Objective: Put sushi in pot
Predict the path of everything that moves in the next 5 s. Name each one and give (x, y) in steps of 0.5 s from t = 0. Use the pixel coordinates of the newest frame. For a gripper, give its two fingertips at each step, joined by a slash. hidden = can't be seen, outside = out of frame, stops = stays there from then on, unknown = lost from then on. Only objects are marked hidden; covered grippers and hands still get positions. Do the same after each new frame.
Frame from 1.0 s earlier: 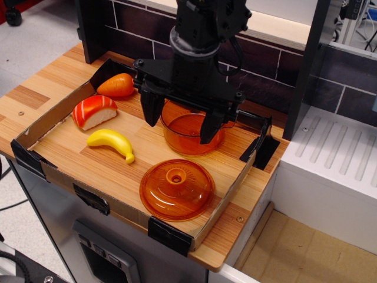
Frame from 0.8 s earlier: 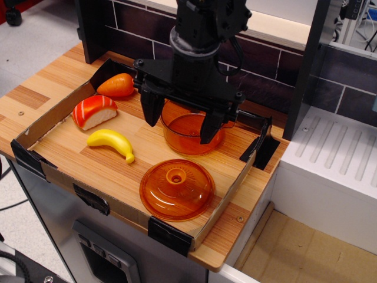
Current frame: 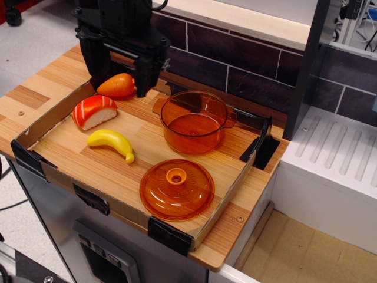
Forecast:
salmon sushi toy: (95, 112) (95, 112) (95, 112) (95, 112) (94, 114) (92, 99) (113, 83) (176, 89) (191, 101) (189, 112) (187, 123)
black robot gripper: (99, 80)/(142, 96) (76, 85)/(110, 107) (80, 94)/(110, 116) (81, 102)/(109, 122) (83, 110)/(106, 127) (81, 95)/(103, 111) (102, 78)/(128, 95) (164, 85)/(191, 100) (179, 98)/(205, 113) (176, 88)/(209, 106) (174, 78)/(213, 99)

